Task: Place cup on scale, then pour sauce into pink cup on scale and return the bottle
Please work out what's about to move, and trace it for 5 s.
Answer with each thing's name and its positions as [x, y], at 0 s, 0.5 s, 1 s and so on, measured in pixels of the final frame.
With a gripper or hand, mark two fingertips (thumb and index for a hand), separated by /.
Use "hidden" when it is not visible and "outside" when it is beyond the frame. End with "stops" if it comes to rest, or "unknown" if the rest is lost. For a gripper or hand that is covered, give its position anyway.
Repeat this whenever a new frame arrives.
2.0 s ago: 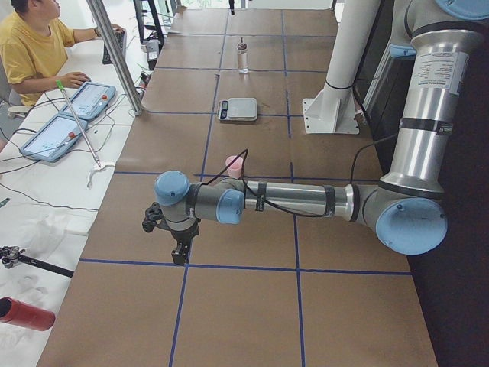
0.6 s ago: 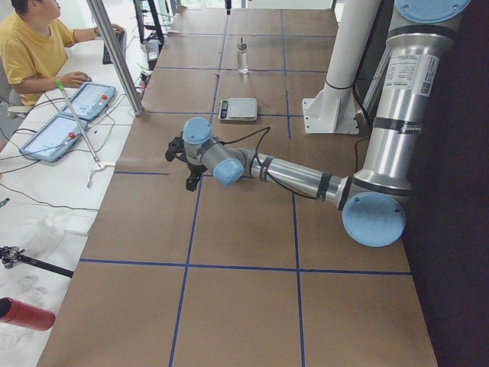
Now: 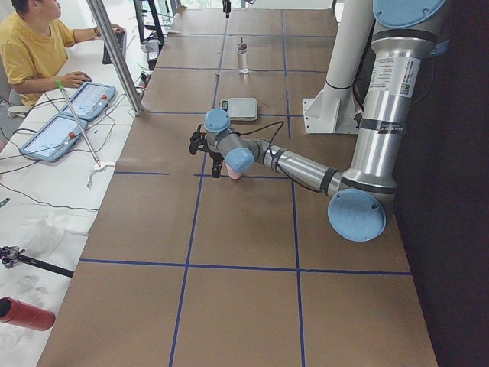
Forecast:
pink cup: [235, 167] [235, 167] [235, 167] [233, 158] [231, 147] [229, 135] [233, 119] [236, 103] [239, 94] [241, 96] [241, 98]
robot's left gripper: [218, 176]/[223, 157] [223, 178]/[227, 160] [229, 178]/[234, 160] [233, 181]/[237, 165] [236, 176]/[237, 173] [233, 144]/[233, 143] [241, 105]/[241, 104] [243, 97]/[243, 96] [243, 101]/[243, 100] stops

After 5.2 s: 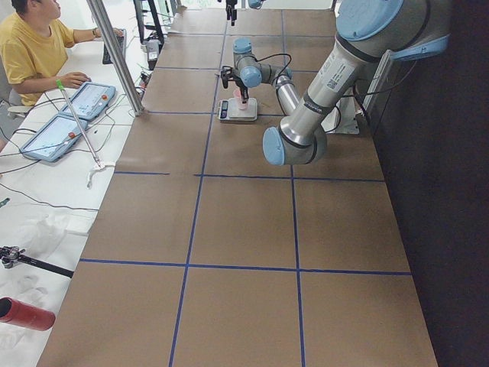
hand (person's right) on the left: [83, 76]/[90, 80] [83, 76]/[90, 80] [83, 76]/[90, 80] [83, 76]/[90, 80] [83, 76]/[90, 80] [82, 76]/[89, 79] [79, 72]/[86, 75] [76, 69]/[83, 71] [63, 63]/[71, 66] [52, 66]/[58, 70] [49, 70]/[55, 74]
hand (person's left) on the right: [116, 35]/[123, 34] [116, 35]/[123, 34] [116, 35]/[123, 34] [115, 34]/[121, 33] [114, 34]/[120, 32] [113, 33]/[118, 31] [111, 34]/[117, 32] [110, 34]/[115, 32] [95, 37]/[102, 35] [72, 49]/[79, 49] [61, 60]/[68, 60]
robot's left gripper: [245, 103]/[245, 101] [243, 100]/[242, 90] [239, 98]/[238, 86] [237, 103]/[236, 92] [235, 105]/[233, 92] [216, 120]/[219, 106] [206, 142]/[212, 126] [199, 154]/[207, 140] [196, 160]/[205, 145] stops
robot's right gripper: [234, 27]/[230, 21] [234, 27]/[230, 23] [238, 27]/[235, 25] [249, 28]/[249, 26] [257, 36]/[256, 32] [263, 52]/[262, 45] [258, 56]/[257, 48] [250, 57]/[250, 51] [251, 57]/[251, 50] [253, 61]/[252, 53] [253, 63]/[252, 54]

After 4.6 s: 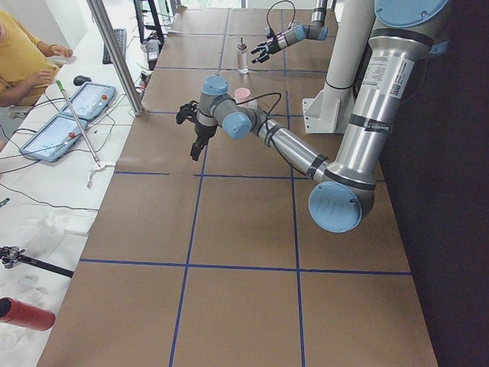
clear glass sauce bottle: [242, 57] [242, 57] [242, 57] [242, 57] [242, 57] [242, 57] [242, 57] [239, 59] [236, 61] [232, 63] [231, 64]
hand (person's right) on the left: [50, 70]/[55, 73] [49, 70]/[54, 74] [45, 66]/[51, 71] [36, 61]/[44, 65] [22, 55]/[29, 59] [22, 54]/[28, 58] [70, 72]/[77, 75] outside outside outside outside
hand (person's left) on the right: [65, 55]/[72, 55] [59, 62]/[66, 62] [58, 58]/[65, 56] [62, 49]/[69, 46] [69, 51]/[76, 48] [74, 52]/[81, 49] [73, 52]/[80, 49] outside outside outside outside
robot's right gripper: [253, 62]/[252, 54] [252, 63]/[252, 54] [249, 63]/[249, 54] [246, 66]/[247, 57] [244, 66]/[245, 57] [242, 67]/[242, 58] [240, 67]/[241, 59] [238, 62]/[237, 56] [232, 64]/[231, 56] [229, 71]/[228, 63] [226, 75]/[225, 65]

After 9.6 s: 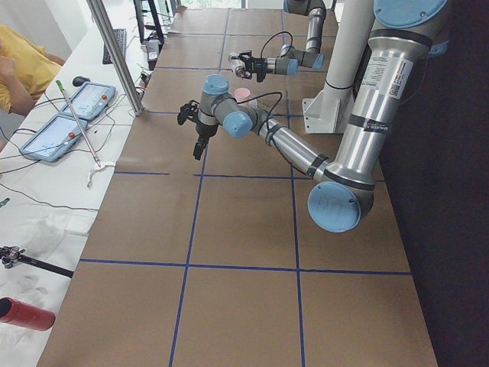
clear glass sauce bottle: [238, 66] [240, 65] [242, 64] [243, 63] [244, 61] stops
hand (person's right) on the left: [9, 59]/[15, 63] [11, 58]/[17, 62] [12, 58]/[19, 62] [12, 56]/[18, 61] [9, 54]/[16, 59] [6, 52]/[13, 57] [4, 51]/[9, 56] stops
robot's right gripper: [233, 70]/[232, 58] [235, 75]/[234, 62] [238, 73]/[237, 62] [239, 70]/[239, 61] [241, 65]/[241, 58] [242, 64]/[242, 58] stops

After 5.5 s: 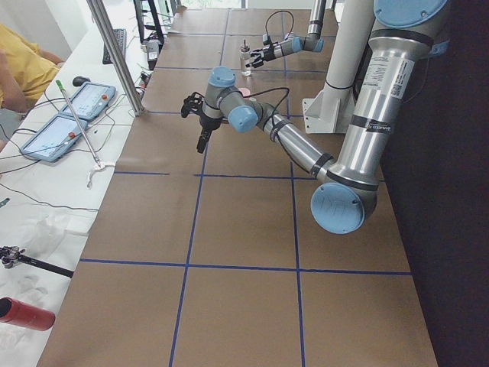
robot's left gripper: [201, 152]/[208, 137] [203, 153]/[209, 137] [203, 152]/[209, 137] [203, 152]/[210, 136] [204, 153]/[210, 137] [203, 158]/[211, 143] [185, 176]/[196, 159] [184, 220]/[195, 197] [210, 236]/[217, 212] [217, 252]/[225, 227] [220, 270]/[227, 242]
robot's right gripper: [247, 66]/[247, 58] [251, 67]/[251, 59] [259, 62]/[257, 55] [261, 46]/[259, 40] [255, 41]/[253, 35] [235, 37]/[234, 30] [227, 17]/[224, 9] [239, 5]/outside [243, 1]/outside stops

